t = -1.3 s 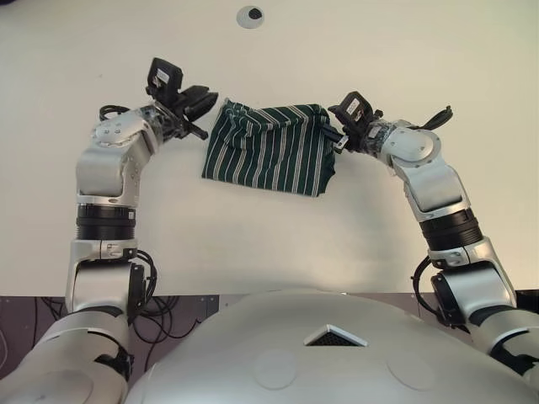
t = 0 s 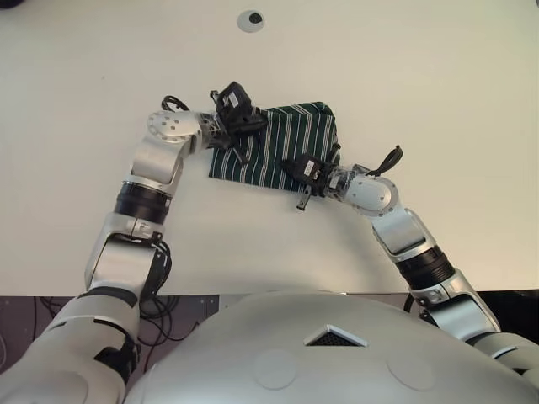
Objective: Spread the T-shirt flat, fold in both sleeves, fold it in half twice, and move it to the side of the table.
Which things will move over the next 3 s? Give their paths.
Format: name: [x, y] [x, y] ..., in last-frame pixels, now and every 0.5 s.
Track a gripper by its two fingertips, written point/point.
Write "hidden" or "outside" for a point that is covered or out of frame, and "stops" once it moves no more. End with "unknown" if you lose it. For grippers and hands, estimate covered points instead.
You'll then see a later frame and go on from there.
green striped T-shirt: [275, 147] [279, 164] [286, 167] [333, 139] [448, 159] [445, 160] [443, 161]
left gripper: [267, 120]/[268, 122] [218, 47]/[221, 49] [199, 45]/[203, 47] [214, 56]/[217, 58] [192, 84]/[195, 85] [178, 98]/[182, 99] [169, 106]/[174, 108]
right gripper: [280, 165]/[281, 162] [285, 183]/[285, 180] [279, 152]/[279, 148] [317, 123]/[320, 120] [460, 120]/[465, 120] [507, 108]/[511, 107] [535, 101]/[537, 100]

